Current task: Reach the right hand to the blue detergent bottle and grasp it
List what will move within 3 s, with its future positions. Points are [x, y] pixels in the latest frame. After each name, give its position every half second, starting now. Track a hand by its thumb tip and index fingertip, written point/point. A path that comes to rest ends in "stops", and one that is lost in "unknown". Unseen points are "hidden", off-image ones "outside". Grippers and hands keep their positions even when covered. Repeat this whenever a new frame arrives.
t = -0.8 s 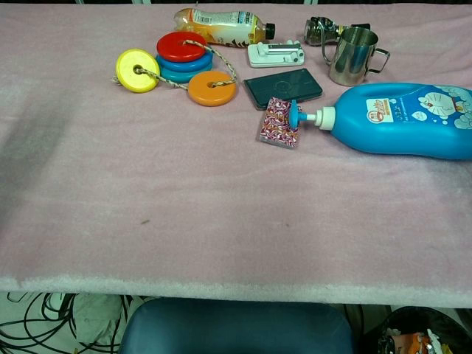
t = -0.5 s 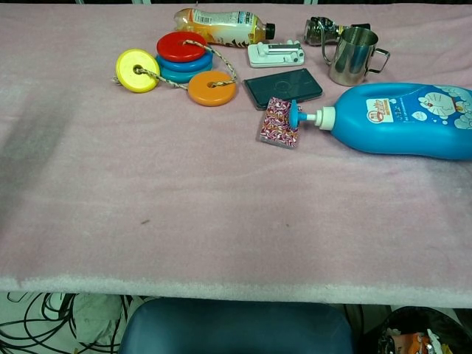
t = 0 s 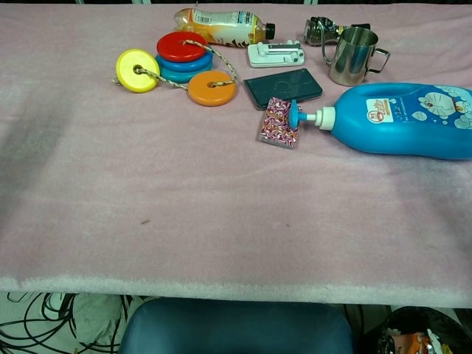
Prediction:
blue detergent bottle: [398, 120] [398, 120] [399, 121] [399, 122] [398, 118] [388, 93] [382, 60]
right robot hand: outside [395, 141]/[346, 39] [386, 148]/[340, 61] [378, 154]/[337, 81] [373, 151]/[339, 86] [359, 122]/[341, 53] [351, 80]/[388, 21]

